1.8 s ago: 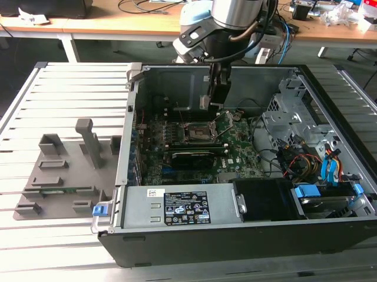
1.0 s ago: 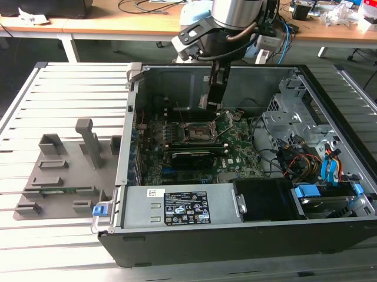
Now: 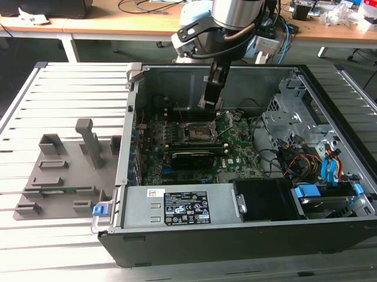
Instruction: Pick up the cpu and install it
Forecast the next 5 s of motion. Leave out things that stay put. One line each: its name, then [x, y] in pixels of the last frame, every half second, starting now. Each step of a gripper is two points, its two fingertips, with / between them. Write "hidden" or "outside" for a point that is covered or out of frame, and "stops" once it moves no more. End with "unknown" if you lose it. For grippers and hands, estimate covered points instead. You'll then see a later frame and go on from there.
gripper: [210, 110]/[214, 98] [209, 110]/[214, 98] [208, 110]/[215, 98] [208, 110]/[215, 98] [210, 111]/[213, 98] [212, 112]/[212, 99] [214, 112]/[210, 99] [215, 112]/[210, 99] [217, 112]/[212, 99] stops

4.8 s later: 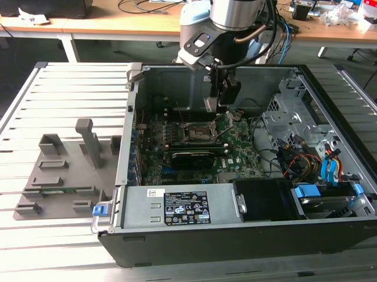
gripper: [220, 112]/[215, 100] [219, 114]/[214, 101] [219, 115]/[214, 103] [219, 116]/[214, 103] [219, 116]/[214, 103] [219, 116]/[214, 103] [219, 117]/[214, 105] stops

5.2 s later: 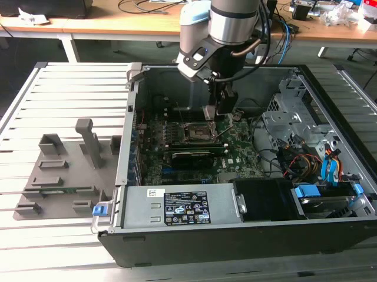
silver square CPU: [213, 112] [212, 116] [210, 116] [208, 115] [207, 114] [205, 114] [202, 116] [201, 118] [200, 120] [200, 122] [199, 124]
gripper: [218, 120]/[213, 107] [217, 123]/[213, 111] [215, 124]/[211, 112] [212, 122]/[208, 110] [211, 121]/[207, 109] [210, 122]/[206, 110] [207, 124]/[203, 111] [204, 126]/[201, 114] [203, 128]/[200, 116] [203, 130]/[199, 118] [202, 132]/[199, 120]

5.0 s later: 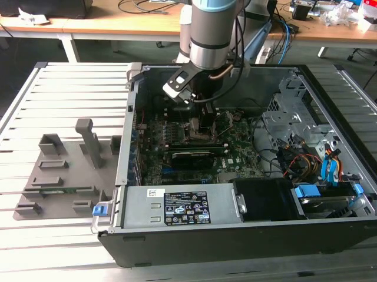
gripper: [202, 132]/[199, 120] [202, 134]/[198, 122] [201, 135]/[198, 123] [201, 137]/[198, 125] [201, 138]/[197, 126] stops

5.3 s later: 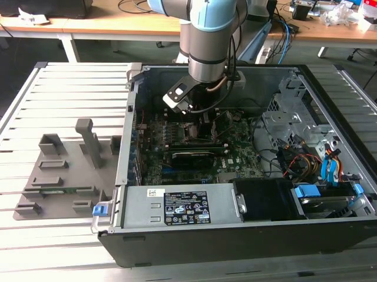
gripper: [200, 140]/[198, 128] [201, 141]/[198, 127] [201, 140]/[198, 126] [201, 136]/[198, 122] [201, 127]/[200, 123] [201, 122]/[201, 122] [201, 122]/[201, 121] [201, 118]/[201, 117] [202, 111]/[202, 111] [203, 106]/[203, 105] [203, 104]/[203, 104]

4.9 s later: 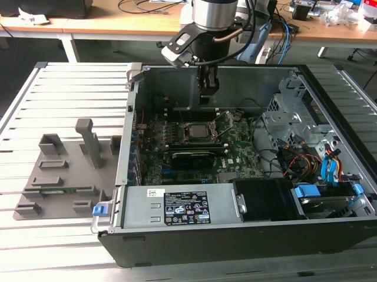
gripper: [203, 104]/[203, 104] [203, 104]/[203, 104] [203, 104]/[203, 103] [205, 103]/[205, 103] [214, 103]/[214, 103] [226, 103]/[226, 103] [233, 103]/[233, 103] [241, 103]/[241, 103] [242, 108]/[241, 108] [241, 114]/[240, 114] [238, 120]/[238, 120]

